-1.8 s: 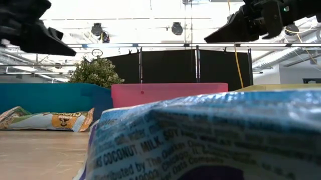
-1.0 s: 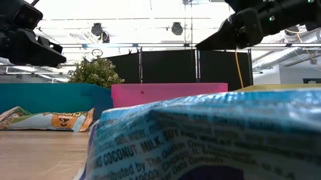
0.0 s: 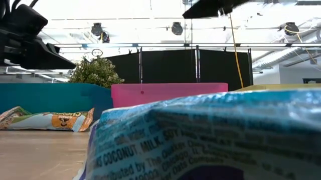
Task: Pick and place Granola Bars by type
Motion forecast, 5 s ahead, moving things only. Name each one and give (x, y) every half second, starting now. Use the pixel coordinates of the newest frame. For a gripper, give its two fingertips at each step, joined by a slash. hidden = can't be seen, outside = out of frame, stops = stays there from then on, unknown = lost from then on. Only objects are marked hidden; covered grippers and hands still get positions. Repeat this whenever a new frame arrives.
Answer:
teal and red granola bar: hidden hidden hidden hidden hidden hidden (318, 82) (292, 33) (285, 80) hidden hidden
robot's left gripper: (75, 66)/(74, 66) (76, 66)/(74, 67) (78, 58)/(77, 59) (81, 54)/(80, 54) (83, 55)/(82, 55) (79, 60)/(77, 60) stops
robot's right gripper: (180, 18)/(180, 18) outside outside outside outside outside outside (267, 50)/(265, 50) (260, 94)/(258, 93) (249, 78)/(247, 77) outside/(256, 15)

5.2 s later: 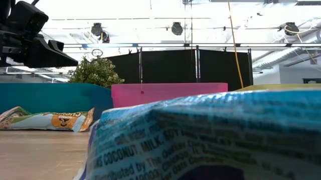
blue Quaker snack bar: (216, 140) (216, 140) (235, 135) (257, 130) (276, 125) (282, 124) (289, 124) (291, 123) (288, 112) (274, 24) (184, 61)
robot's right gripper: outside outside outside outside outside outside (309, 86)/(301, 101) outside/(306, 152) outside/(319, 169) (256, 40)/(250, 47) (166, 65)/(166, 66)

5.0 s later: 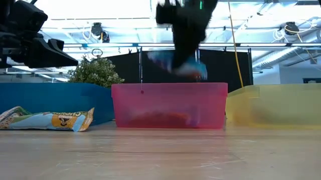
green and orange Chewy granola bar: (45, 120) (45, 120) (45, 120) (45, 120) (45, 120) (47, 120) (50, 120) (48, 119) (48, 119) (39, 116) (54, 73)
robot's left gripper: (77, 63)/(76, 63) (81, 48)/(80, 48) (84, 39)/(77, 38) (80, 24)/(62, 17) (104, 31)/(90, 24) (73, 67)/(46, 60) (55, 119)/(21, 134) (58, 79)/(13, 85) (53, 109)/(23, 123) (30, 128)/(1, 137) (31, 68)/(24, 68)
robot's right gripper: (168, 71)/(168, 72) (170, 101)/(170, 101) (165, 61)/(164, 64) outside outside outside stops

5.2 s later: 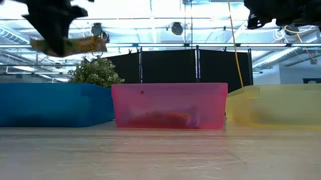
green and orange Chewy granola bar: (68, 46) (52, 82) (53, 82) hidden hidden hidden hidden hidden hidden hidden hidden
robot's left gripper: (56, 54)/(55, 55) (38, 99)/(36, 99) (46, 90)/(39, 91) (40, 33)/(33, 31) outside (42, 18)/(42, 18) (56, 27)/(56, 27) (67, 45)/(67, 45) (68, 55)/(68, 55) (61, 64)/(61, 64) (61, 58)/(61, 58)
robot's right gripper: outside (234, 8)/(234, 8) (231, 14)/(231, 14) (232, 26)/(232, 26) (219, 30)/(219, 30) (229, 28)/(229, 28) (246, 28)/(246, 28) (243, 44)/(243, 44) (241, 64)/(241, 64) (243, 55)/(243, 55) (243, 50)/(243, 50)

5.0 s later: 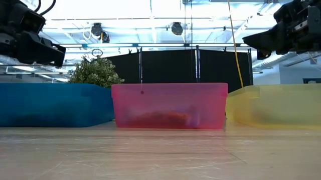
robot's left gripper: (61, 58)/(61, 58) (59, 45)/(59, 45) (61, 48)/(59, 47) stops
robot's right gripper: (243, 50)/(243, 50) (248, 38)/(248, 38) stops

